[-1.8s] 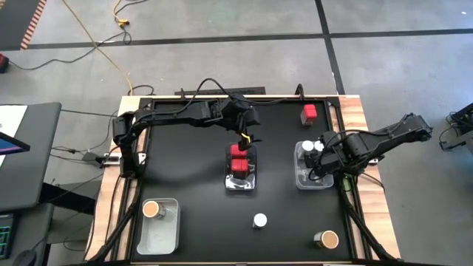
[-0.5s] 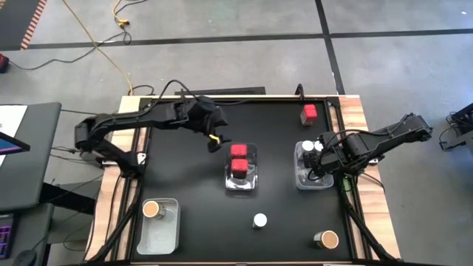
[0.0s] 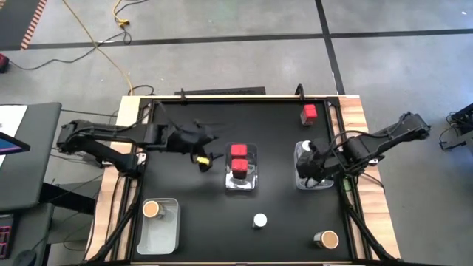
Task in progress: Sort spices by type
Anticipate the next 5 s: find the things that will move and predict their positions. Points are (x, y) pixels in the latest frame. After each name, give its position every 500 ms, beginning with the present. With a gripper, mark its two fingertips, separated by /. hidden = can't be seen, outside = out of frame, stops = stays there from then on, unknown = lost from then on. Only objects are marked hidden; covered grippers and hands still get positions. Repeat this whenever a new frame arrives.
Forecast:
robot's left gripper: (220, 138)/(224, 154) (219, 161)/(221, 179) stops
robot's right gripper: (299, 168)/(311, 164) (304, 211)/(313, 199) (306, 238)/(312, 224) (302, 239)/(311, 226) (302, 238)/(310, 224) (304, 234)/(314, 217) (308, 236)/(319, 219) (321, 242)/(331, 224) (323, 248)/(332, 229) (328, 249)/(337, 231) (328, 252)/(336, 235)

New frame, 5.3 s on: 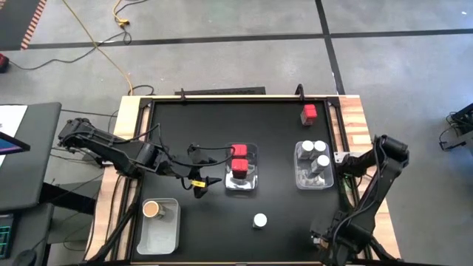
spice jar with wooden lid: (325, 241) (324, 241) hidden hidden hidden hidden (243, 208) stops
robot's left gripper: (218, 163)/(221, 180) (217, 163)/(220, 180) (216, 166)/(218, 183) (199, 166)/(198, 184) (192, 168)/(190, 185) (191, 169)/(189, 186) (191, 168)/(189, 186) (191, 168)/(189, 186) (192, 168)/(190, 186) (201, 171)/(199, 189) (232, 182)/(229, 201)
robot's right gripper: (327, 252)/(335, 236) (327, 250)/(333, 236) (321, 227)/(328, 213) (271, 211)/(279, 197) (246, 214)/(255, 201) (243, 216)/(251, 204) (238, 217)/(250, 202) (241, 208)/(254, 192) (244, 207)/(254, 189) (266, 216)/(279, 198) (294, 223)/(300, 204)

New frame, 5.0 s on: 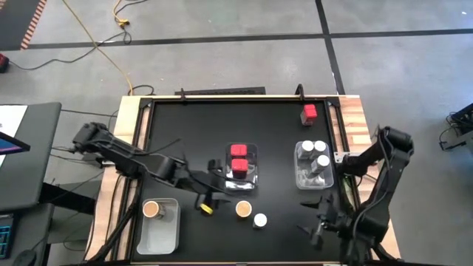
robot's left gripper: (232, 182)/(229, 201) (256, 196)/(249, 214) (256, 205)/(248, 222) (247, 202)/(240, 218) (247, 204)/(239, 219) (248, 207)/(240, 222) (248, 208)/(241, 221) (231, 200)/(231, 215) (207, 195)/(207, 211) (174, 194)/(176, 210) (167, 199)/(168, 215)
robot's right gripper: (294, 223)/(300, 204) (306, 218)/(308, 199) (311, 223)/(312, 202) (311, 223)/(312, 202) (311, 223)/(312, 202) (311, 223)/(312, 202) (311, 222)/(312, 202) (310, 221)/(312, 201) (300, 212)/(304, 194) (295, 206)/(301, 189) (294, 207)/(301, 190)

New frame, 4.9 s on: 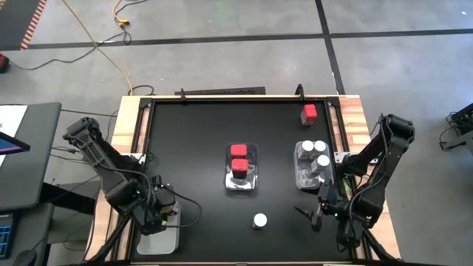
robot's left gripper: (168, 198)/(169, 214) (164, 200)/(164, 216) (165, 201)/(166, 217) (168, 204)/(169, 218) (169, 204)/(169, 219) (169, 203)/(170, 219) (171, 203)/(171, 219) (170, 203)/(170, 220) (170, 201)/(169, 220) (169, 195)/(164, 215) (174, 181)/(173, 201)
robot's right gripper: (295, 207)/(301, 190) (292, 204)/(299, 187) (291, 202)/(298, 186) (290, 202)/(298, 186) (290, 202)/(298, 186) (290, 202)/(298, 186) (290, 202)/(298, 186) (290, 202)/(298, 186) (290, 202)/(298, 187) (288, 205)/(294, 190) (280, 196)/(289, 183)

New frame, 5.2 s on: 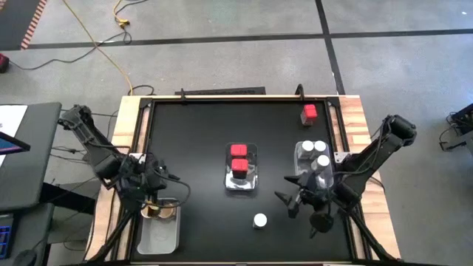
robot's left gripper: (179, 181)/(178, 201) (196, 188)/(191, 207) (194, 189)/(188, 208) (193, 190)/(186, 208) (193, 190)/(186, 208) (193, 190)/(186, 208) (193, 190)/(186, 208) (192, 190)/(187, 208) (193, 187)/(190, 204) (193, 184)/(191, 202) (194, 179)/(193, 197)
robot's right gripper: (275, 192)/(284, 178) (254, 198)/(258, 179) (244, 223)/(247, 202) (255, 234)/(257, 214) (256, 229)/(259, 210) (257, 228)/(260, 213) (259, 226)/(261, 216) (275, 211)/(276, 199) (304, 181)/(304, 169) (310, 174)/(310, 164) (307, 174)/(307, 164)

